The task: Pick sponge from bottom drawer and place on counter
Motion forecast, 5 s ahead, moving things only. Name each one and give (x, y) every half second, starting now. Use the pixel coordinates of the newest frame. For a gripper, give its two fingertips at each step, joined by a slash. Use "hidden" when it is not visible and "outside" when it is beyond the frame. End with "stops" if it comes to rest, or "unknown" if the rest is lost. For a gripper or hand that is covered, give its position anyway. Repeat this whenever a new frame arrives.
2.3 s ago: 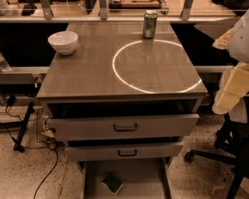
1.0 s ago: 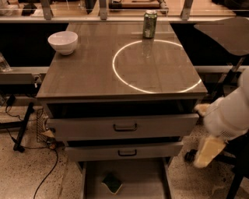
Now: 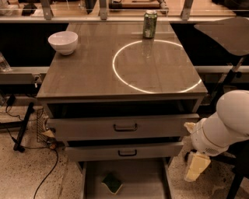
robot gripper: (188, 180)/(185, 124) (162, 187)/(166, 138) (136, 194)/(147, 152) (118, 197)/(134, 162) (115, 197)/(131, 163) (114, 197)/(130, 166) (116, 197)/(130, 168) (112, 197)/(128, 171) (110, 197)/(126, 169) (106, 197)/(123, 170) (104, 197)/(122, 170)

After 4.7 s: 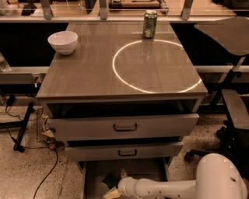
green and yellow sponge: (112, 183) (112, 183) (112, 183) (112, 182) (113, 182) (117, 180) (121, 179) (128, 178) (132, 176) (146, 173) (153, 168)
robot gripper: (104, 197)/(122, 170) (103, 197)/(122, 170) (105, 194)/(120, 173) (107, 190)/(117, 175) (109, 188)/(118, 176) (112, 186)/(122, 175) (117, 186)/(126, 173) (124, 186)/(133, 173) (128, 184)/(137, 170) (142, 180)/(150, 165) (150, 176)/(157, 160)

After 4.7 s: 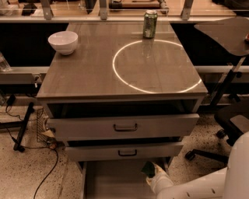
green and yellow sponge: (150, 171) (155, 166) (159, 160) (166, 155) (177, 148) (183, 144) (183, 142) (183, 137) (186, 112) (187, 83) (173, 64)
black office chair: (239, 140) (241, 142) (243, 144) (245, 146) (246, 148) stops
robot gripper: (147, 179)/(154, 164) (152, 174)/(158, 158) (157, 170)/(162, 152) (164, 165)/(169, 146) (177, 162)/(182, 140) (180, 155)/(188, 135) (179, 153)/(189, 133) (179, 147)/(189, 128) (180, 124)/(192, 102) (180, 97)/(195, 71) (166, 78)/(181, 52)

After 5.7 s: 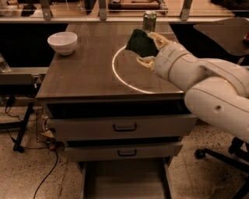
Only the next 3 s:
green and yellow sponge: (143, 45) (131, 50) (124, 57) (122, 61) (120, 66) stops
robot gripper: (137, 59)/(149, 34) (126, 62)/(137, 41) (119, 68)/(129, 51) (117, 70)/(132, 46) (115, 72)/(134, 42) (116, 73)/(146, 32) (128, 59)/(171, 15)

